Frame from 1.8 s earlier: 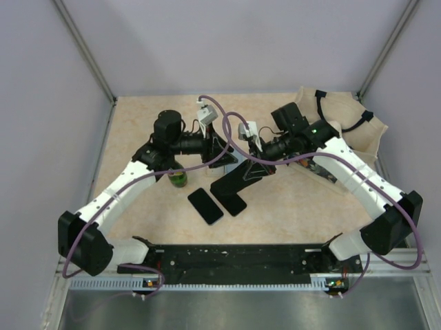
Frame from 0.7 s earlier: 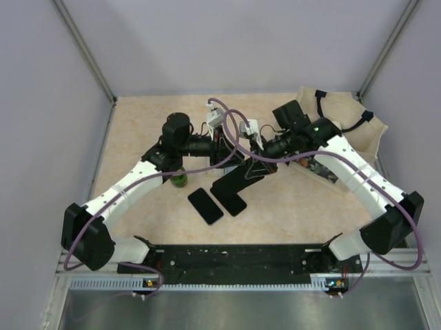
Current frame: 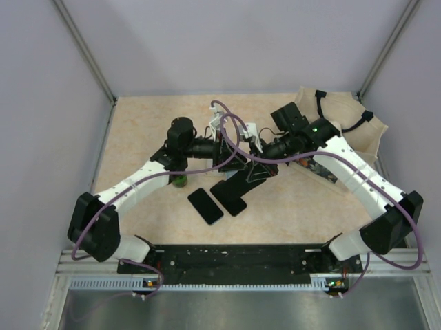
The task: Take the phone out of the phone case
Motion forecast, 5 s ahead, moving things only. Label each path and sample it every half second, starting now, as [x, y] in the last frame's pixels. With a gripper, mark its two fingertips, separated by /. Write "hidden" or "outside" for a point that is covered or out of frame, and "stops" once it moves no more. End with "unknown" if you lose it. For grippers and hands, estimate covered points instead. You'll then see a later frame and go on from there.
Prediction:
black smartphone: [241, 182] [243, 181] [240, 180] [255, 179] [270, 179] [279, 182] [282, 182] stops
black phone case: [241, 182] [242, 180] [235, 175] [234, 170] [234, 164] [249, 160] [256, 158] [258, 159] [256, 161] stops
robot's left gripper: [248, 161]/[249, 167] [250, 167]/[250, 167] [240, 155]/[240, 155] [229, 147]/[229, 147] [233, 147]/[233, 147] [245, 144]/[246, 144] [252, 142]/[252, 142] [253, 146]/[255, 144] [250, 151]/[255, 146] [246, 155]/[253, 150] [250, 164]/[257, 159]
robot's right gripper: [246, 179]/[246, 178] [248, 179]/[248, 177] [245, 176]/[245, 174] [250, 172]/[250, 170] [273, 175]/[273, 173] [283, 179]/[284, 178] stops

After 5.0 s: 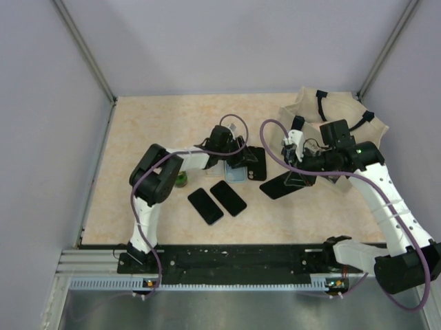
black smartphone: [282, 185] [282, 186] [279, 186] [273, 186] [268, 187] [262, 186] [248, 162] [244, 148] [248, 149] [254, 157] [261, 178]
robot's left gripper: [249, 164]/[257, 160] [240, 160]/[254, 157] [244, 162]/[252, 169] [256, 181]/[257, 193] [260, 189]/[260, 189] [259, 188]/[259, 188] [245, 167]/[245, 168] [242, 152]/[242, 153] [247, 154]/[247, 154] [246, 154]/[248, 164] [223, 146]/[230, 160]
robot's right gripper: [285, 181]/[286, 180] [285, 183]/[286, 182] [281, 183]/[281, 182] [271, 180]/[271, 179] [267, 181]/[268, 180] [264, 177]/[265, 171] [261, 164]/[268, 149] [249, 157]/[253, 147] [247, 151]/[247, 148] [250, 152]/[250, 151] [261, 181]/[261, 181]

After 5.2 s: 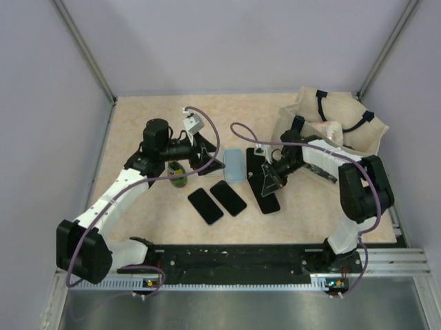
black smartphone: [264, 193] [262, 203] stops
robot's left gripper: [217, 150]/[225, 164] [214, 155]/[221, 169] [214, 155]/[221, 168] [215, 155]/[221, 169] [214, 156]/[220, 170] [207, 149]/[217, 163] [174, 130]/[195, 142] [148, 131]/[175, 139] [135, 138]/[163, 142] [141, 138]/[168, 141] [147, 138]/[172, 141]
robot's right gripper: [262, 194]/[263, 194] [260, 204]/[260, 203] [259, 205]/[260, 204] [257, 205]/[260, 202] [258, 199]/[263, 194] [262, 186]/[268, 178] [264, 157]/[277, 140] [277, 156]/[297, 136] [287, 161]/[311, 148] [286, 161]/[309, 147] [285, 166]/[308, 153]

